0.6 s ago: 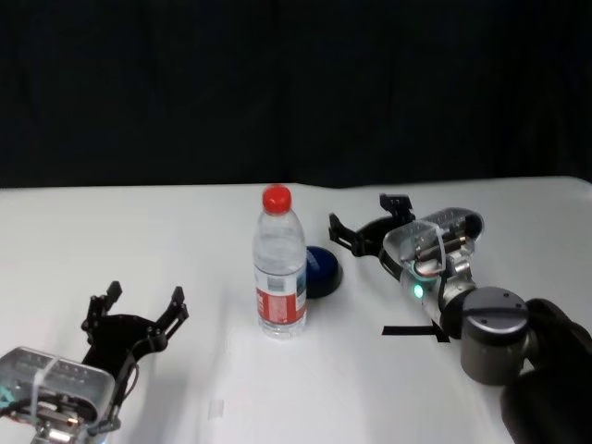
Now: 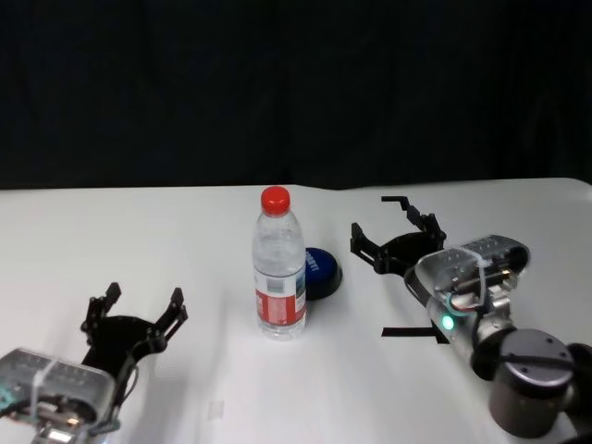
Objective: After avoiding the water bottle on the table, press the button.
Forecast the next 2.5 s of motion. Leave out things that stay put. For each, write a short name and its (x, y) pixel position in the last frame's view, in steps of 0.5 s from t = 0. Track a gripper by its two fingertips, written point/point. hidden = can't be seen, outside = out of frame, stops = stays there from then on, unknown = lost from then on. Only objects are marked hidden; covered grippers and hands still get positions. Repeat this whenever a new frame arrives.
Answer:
right gripper: (356, 228)/(411, 210) (365, 268)/(425, 253) (352, 301)/(411, 284) (341, 327)/(400, 308) stops

